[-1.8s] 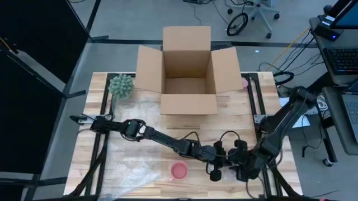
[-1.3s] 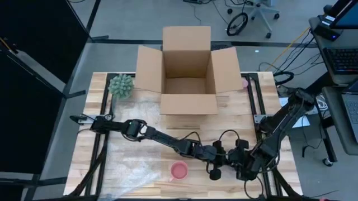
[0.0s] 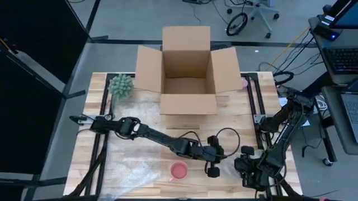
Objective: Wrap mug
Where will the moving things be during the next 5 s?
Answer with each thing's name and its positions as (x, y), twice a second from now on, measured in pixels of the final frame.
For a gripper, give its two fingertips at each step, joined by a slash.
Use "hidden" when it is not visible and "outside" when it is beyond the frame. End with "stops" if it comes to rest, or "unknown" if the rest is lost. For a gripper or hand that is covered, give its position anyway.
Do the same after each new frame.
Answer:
left gripper: (227, 156)/(227, 157) (224, 151)/(224, 152) (228, 156)/(228, 157) (229, 162)/(229, 164) stops
right gripper: (235, 166)/(235, 168) (225, 158)/(225, 160) (230, 153)/(231, 167) (231, 148)/(232, 166) (233, 143)/(236, 164) (233, 143)/(236, 163) (226, 152)/(227, 167) (226, 151)/(227, 167) (226, 150)/(227, 166) (225, 150)/(227, 166) (227, 149)/(229, 168)

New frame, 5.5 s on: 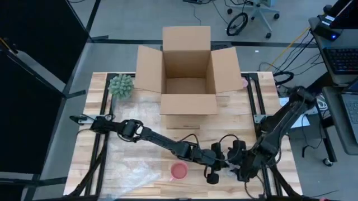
right gripper: (228, 148)/(230, 171) (224, 153)/(226, 168) (222, 155)/(225, 167) (222, 154)/(224, 166) (222, 152)/(222, 165) (218, 151)/(219, 162) (216, 150)/(218, 161) (215, 149)/(218, 160) (216, 147)/(218, 160) (220, 144)/(219, 161) (221, 145)/(220, 162)

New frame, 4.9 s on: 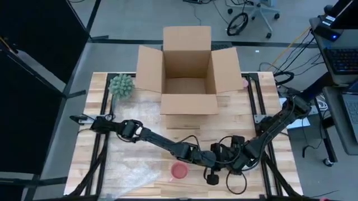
left gripper: (228, 166)/(228, 167) (228, 164)/(228, 166) (228, 164)/(228, 165) (228, 163)/(228, 165) (229, 159)/(229, 161) (230, 157)/(230, 159) (232, 157)/(232, 159) stops
right gripper: (220, 145)/(220, 162) (222, 146)/(223, 162) (223, 151)/(223, 159) (223, 152)/(223, 156) (224, 152)/(223, 154) (224, 151)/(224, 154) (224, 150)/(224, 155) (224, 145)/(225, 156) (227, 141)/(228, 154) (236, 140)/(235, 149) (234, 146)/(234, 151)

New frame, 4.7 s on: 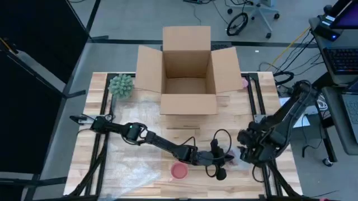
left gripper: (234, 156)/(234, 158) (232, 159)/(232, 161) (232, 165)/(232, 166) (232, 164)/(232, 166) (232, 162)/(232, 163) (232, 161)/(232, 163) (232, 162)/(232, 164) (233, 166)/(233, 167) (229, 163)/(229, 164) (231, 159)/(231, 161) (235, 154)/(235, 157)
right gripper: (238, 140)/(237, 147) (232, 150)/(233, 153) (229, 152)/(229, 155) (230, 149)/(231, 156) (231, 145)/(234, 157) (231, 148)/(234, 163) (228, 153)/(229, 160) (228, 154)/(228, 157) (227, 151)/(227, 154) (228, 150)/(228, 154) (231, 151)/(231, 156)

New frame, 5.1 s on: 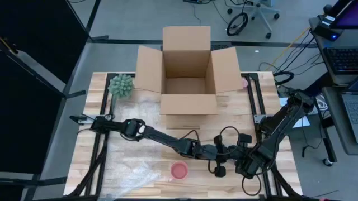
right gripper: (231, 151)/(232, 156) (231, 148)/(231, 154) (231, 146)/(231, 152) (229, 143)/(230, 152) (227, 141)/(227, 155) (230, 142)/(230, 157) (233, 144)/(233, 160) (235, 145)/(236, 161) (232, 143)/(237, 162) stops

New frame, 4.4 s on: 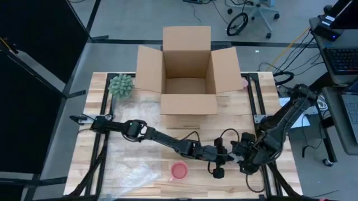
bubble-wrapped pink mug: (236, 159) (236, 158) (237, 158) (237, 157) (237, 156) (236, 156) (236, 156) (236, 156) (235, 159) (227, 172) (216, 148)
left gripper: (234, 158)/(234, 160) (234, 158)/(234, 160) (234, 158)/(234, 160) (234, 158)/(234, 160) (234, 158)/(234, 160) (234, 158)/(234, 159) (234, 157)/(234, 159) (234, 158)/(234, 159) (230, 160)/(230, 162) (211, 163)/(211, 165) (198, 153)/(198, 155)
right gripper: (230, 142)/(237, 162) (230, 142)/(236, 161) (230, 142)/(234, 159) (231, 140)/(234, 155) (233, 134)/(236, 148) (229, 133)/(232, 150) (228, 137)/(230, 153) (229, 137)/(230, 154) (228, 141)/(231, 158) (221, 159)/(234, 173) (210, 138)/(224, 151)

